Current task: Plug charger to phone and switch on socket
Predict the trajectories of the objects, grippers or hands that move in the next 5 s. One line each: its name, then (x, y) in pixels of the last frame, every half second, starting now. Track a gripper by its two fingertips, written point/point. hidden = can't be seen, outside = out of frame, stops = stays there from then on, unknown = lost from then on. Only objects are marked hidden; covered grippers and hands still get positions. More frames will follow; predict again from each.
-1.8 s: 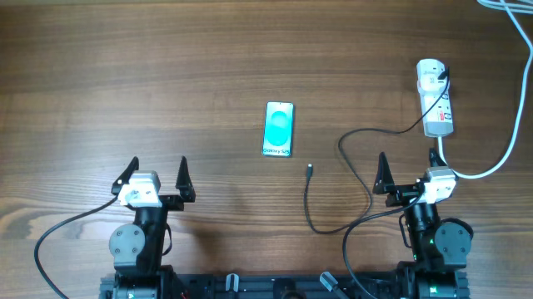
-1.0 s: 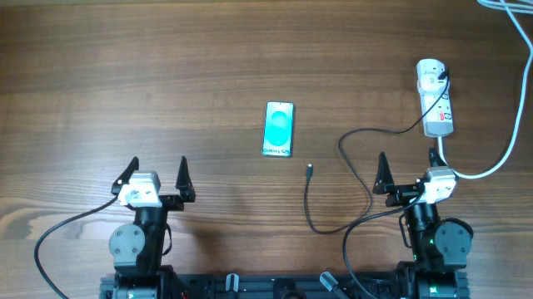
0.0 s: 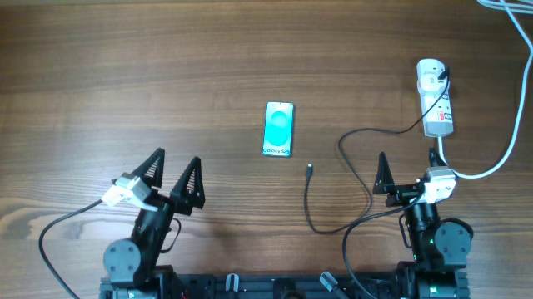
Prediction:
blue-screen Galaxy smartphone: (278, 129) (278, 129) (278, 129) (278, 129) (278, 129) (278, 129) (278, 129) (277, 129) (280, 127) (285, 108) (262, 74)
robot's left gripper: (161, 150)/(196, 157) (157, 136)/(194, 131) (216, 134)/(257, 126) (258, 101)/(300, 100) (263, 123)/(300, 125) (265, 125)/(302, 127) (261, 124)/(297, 127) (265, 125)/(292, 128) (262, 129)/(288, 132) (280, 112)/(303, 103) (260, 78)/(262, 49)

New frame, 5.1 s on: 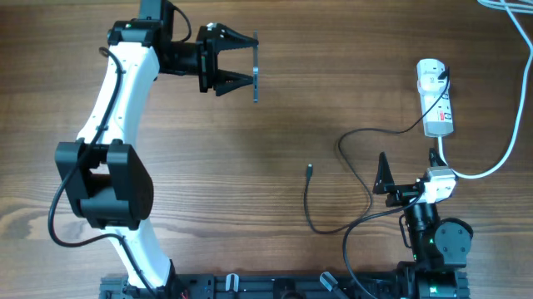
robot's right gripper: (383, 154)/(429, 150) (377, 155)/(418, 150) (378, 146)/(392, 144) (303, 126)/(348, 125) (234, 89)/(290, 81) (233, 79)/(271, 75) (245, 70)/(261, 68) (249, 69)/(256, 68) (255, 66)/(257, 67) (269, 56)/(270, 58) (262, 60)/(263, 62)

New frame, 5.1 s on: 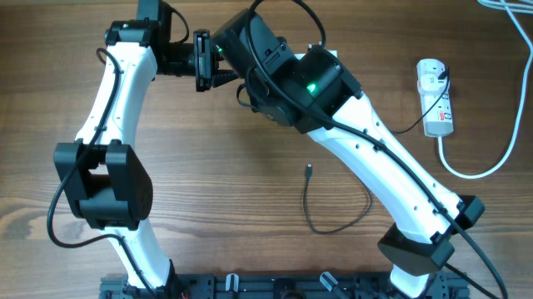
blue-screen Galaxy smartphone: hidden hidden (254, 56) (235, 51) (229, 52) (229, 52) (229, 52) (229, 52) (229, 52) (229, 51) (238, 43)
black charger cable: (355, 168) (355, 168) (355, 168) (355, 168) (355, 168) (355, 168) (355, 168) (355, 168) (355, 168) (353, 167) (340, 154)
robot's left gripper: (254, 71)/(253, 50) (254, 62)/(254, 60) (254, 56)/(254, 55) (232, 52)/(232, 51) (231, 54)/(231, 53) (231, 54)/(231, 53) (230, 54)/(231, 53) (230, 54)/(231, 53) (230, 54)/(231, 53) (231, 53)/(231, 52) (236, 44)/(236, 43)
robot's right gripper: (260, 62)/(261, 64) (255, 44)/(262, 81) (337, 61)/(393, 79) (301, 165)/(342, 161) (297, 164)/(325, 172) (302, 177)/(327, 184) (305, 179)/(318, 182) (305, 179)/(314, 181) (306, 180)/(311, 182) (305, 179)/(307, 179) (281, 154)/(281, 154)

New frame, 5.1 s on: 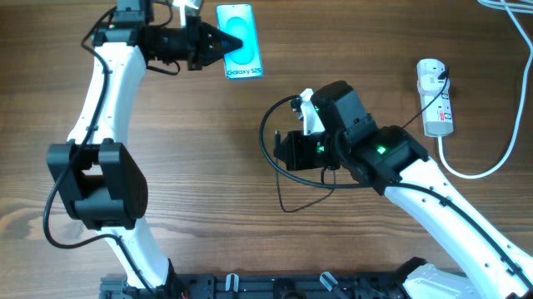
blue-screen Galaxy smartphone: (239, 42) (278, 58) (283, 63) (285, 68) (286, 72) (286, 72) (286, 72) (286, 72) (285, 70) (272, 72) (272, 86)
black charger cable: (338, 153) (338, 147) (338, 145) (337, 143) (336, 141) (336, 141) (336, 141) (336, 141) (336, 140) (333, 140) (335, 144)
robot's left gripper: (241, 45)/(241, 45) (278, 61)/(278, 61) (287, 73)/(287, 73) (286, 76)/(287, 76) (286, 76)/(287, 76) (286, 76)/(287, 76) (286, 77)/(287, 77) (286, 77)/(287, 77) (285, 76)/(286, 76) (280, 78)/(280, 78) (268, 107)/(268, 106)
robot's right gripper: (277, 151)/(277, 151) (279, 140)/(280, 140) (284, 136)/(285, 136) (279, 130)/(280, 130) (279, 130)/(280, 130) (279, 129)/(279, 129) (279, 130)/(280, 130) (279, 128)/(280, 128) (279, 125)/(279, 125) (272, 124)/(293, 123) (272, 146)/(310, 145)

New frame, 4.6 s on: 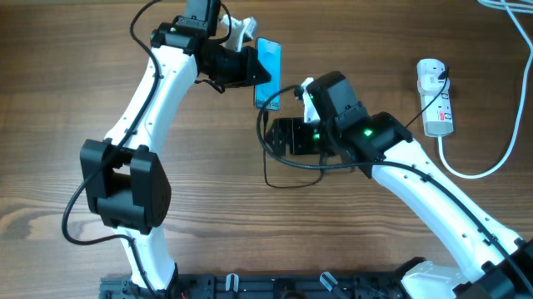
blue-screen Galaxy smartphone: (267, 73) (273, 91) (279, 109) (280, 116) (278, 119) stops
black charger cable: (331, 140) (336, 146) (341, 152) stops
robot's left gripper: (269, 78)/(270, 78) (276, 107)/(276, 107) (285, 113)/(285, 113) (278, 120)/(283, 118) (267, 123)/(283, 120) (232, 120)/(266, 112) (200, 89)/(236, 78) stops
robot's right gripper: (268, 136)/(303, 135) (272, 145)/(310, 145) (271, 143)/(309, 144) (276, 140)/(315, 143) (280, 142)/(319, 147) (342, 131)/(380, 146) (470, 98)/(494, 134) (461, 99)/(486, 130) (449, 95)/(474, 123) stops

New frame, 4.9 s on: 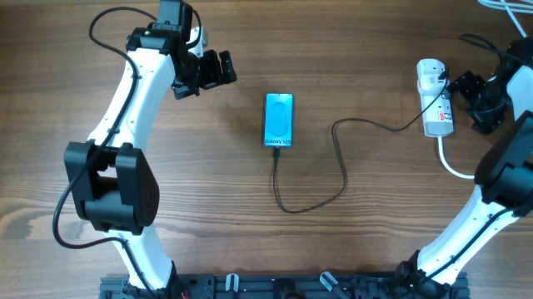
robot's right gripper: (449, 97)/(474, 125) (448, 98)/(473, 126) (446, 96)/(471, 123) (443, 92)/(470, 122) (440, 93)/(478, 127) (386, 180)/(428, 206) (389, 168)/(432, 192) (410, 189)/(452, 208) (396, 168)/(438, 180) (383, 154)/(423, 154) (379, 151)/(423, 144)

